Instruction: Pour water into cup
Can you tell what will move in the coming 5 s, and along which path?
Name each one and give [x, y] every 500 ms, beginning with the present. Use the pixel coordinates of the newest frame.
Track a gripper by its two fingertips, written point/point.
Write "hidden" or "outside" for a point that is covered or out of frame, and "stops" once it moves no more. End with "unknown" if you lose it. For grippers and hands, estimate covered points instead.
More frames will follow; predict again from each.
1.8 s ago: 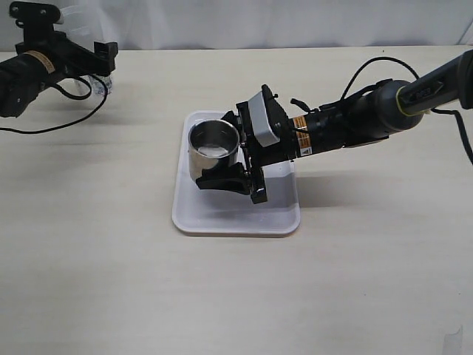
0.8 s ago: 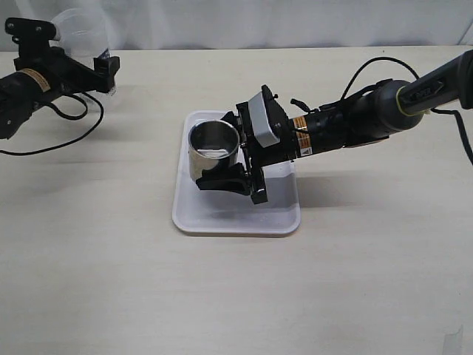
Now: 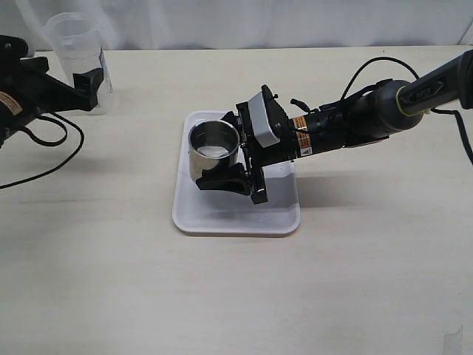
stainless steel cup: [214, 151] [245, 134] [281, 117] [283, 121] [271, 130] [258, 140] [253, 144] stops
robot's left gripper: [50, 60]/[102, 71] [14, 42]/[75, 57] [10, 43]/[72, 58] [10, 45]/[72, 60] [8, 50]/[70, 64] [8, 50]/[70, 64] [8, 51]/[70, 64] [8, 51]/[70, 64] [8, 50]/[70, 64] [8, 50]/[70, 64] outside/[61, 55]
robot's right gripper: [197, 183]/[193, 144] [224, 163]/[224, 127] [258, 140]/[263, 111] [260, 142]/[268, 114] [235, 153]/[240, 121] [233, 166]/[239, 135] [232, 164]/[240, 132] [230, 160]/[240, 124] [231, 168]/[241, 126] [231, 148]/[243, 107] [234, 65]/[256, 32]

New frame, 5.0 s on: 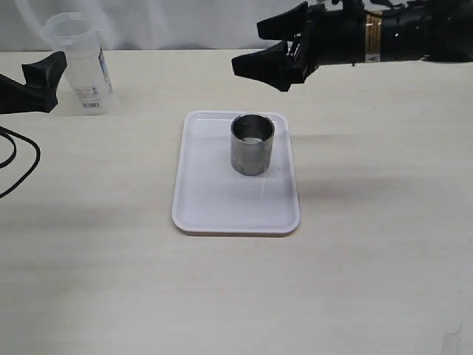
robot's left gripper: outside/[61, 55] outside/[7, 33] outside outside outside outside outside outside outside outside outside
robot's right gripper: [234, 65]/[256, 32] [259, 38]/[260, 35] [276, 22]/[277, 19] [313, 13]/[315, 9] outside outside stops

